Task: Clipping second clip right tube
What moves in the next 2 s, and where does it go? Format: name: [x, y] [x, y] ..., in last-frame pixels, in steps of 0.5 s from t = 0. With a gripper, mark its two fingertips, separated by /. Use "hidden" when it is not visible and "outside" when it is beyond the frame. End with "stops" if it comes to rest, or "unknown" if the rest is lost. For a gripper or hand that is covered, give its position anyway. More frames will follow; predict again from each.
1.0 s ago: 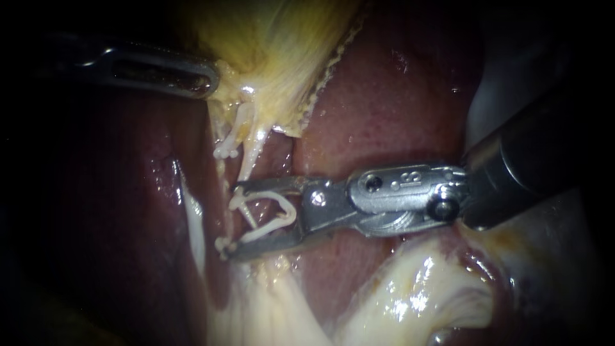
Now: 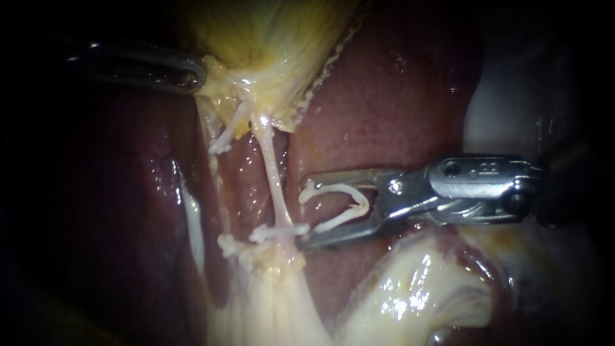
white surgical clip: [334, 207] [292, 211] [273, 216] stops
right gripper: [304, 181]/[298, 244] [264, 192]/[255, 245] [242, 201]/[233, 247] [236, 209]/[231, 244] [235, 217]/[234, 244]

